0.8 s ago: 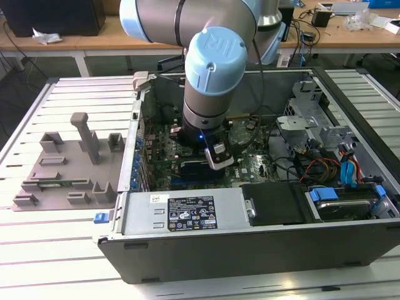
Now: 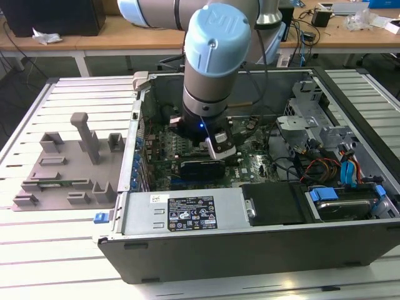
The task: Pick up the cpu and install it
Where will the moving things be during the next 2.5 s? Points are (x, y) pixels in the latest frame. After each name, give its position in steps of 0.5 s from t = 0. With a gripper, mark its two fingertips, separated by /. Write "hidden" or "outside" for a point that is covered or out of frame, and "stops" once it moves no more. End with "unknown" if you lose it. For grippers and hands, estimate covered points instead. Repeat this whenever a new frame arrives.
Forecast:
gripper: (197, 144)/(197, 144) (202, 143)/(202, 143) (205, 137)/(205, 137) (208, 137)/(208, 137) (214, 137)/(214, 137) (214, 135)/(214, 135)

